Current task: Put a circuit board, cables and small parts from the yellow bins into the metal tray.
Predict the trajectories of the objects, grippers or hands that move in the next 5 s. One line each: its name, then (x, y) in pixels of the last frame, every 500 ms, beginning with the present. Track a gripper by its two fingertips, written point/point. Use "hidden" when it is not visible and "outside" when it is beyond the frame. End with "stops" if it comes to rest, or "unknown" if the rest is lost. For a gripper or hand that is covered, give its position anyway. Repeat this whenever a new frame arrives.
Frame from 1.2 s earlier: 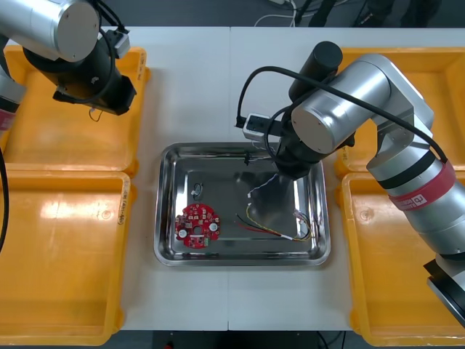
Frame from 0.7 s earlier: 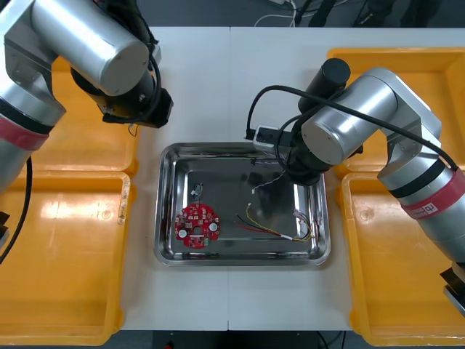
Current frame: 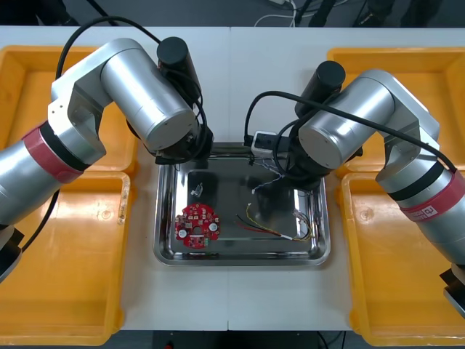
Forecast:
robot's left gripper: (191, 152)/(186, 151) (194, 170)/(189, 169) (204, 170)/(184, 167) (207, 170)/(185, 167) (198, 159)/(175, 158) (168, 135)/(144, 136) (116, 124)/(90, 121) (84, 123)/(58, 122) (47, 150)/(19, 149) (33, 180)/(5, 181) (17, 172)/outside
robot's right gripper: (291, 180)/(296, 158) (317, 171)/(324, 149) (353, 148)/(367, 130) (396, 127)/(419, 117) (435, 139)/(462, 134) (442, 157)/outside (441, 172)/outside (444, 181)/outside (443, 186)/outside stops

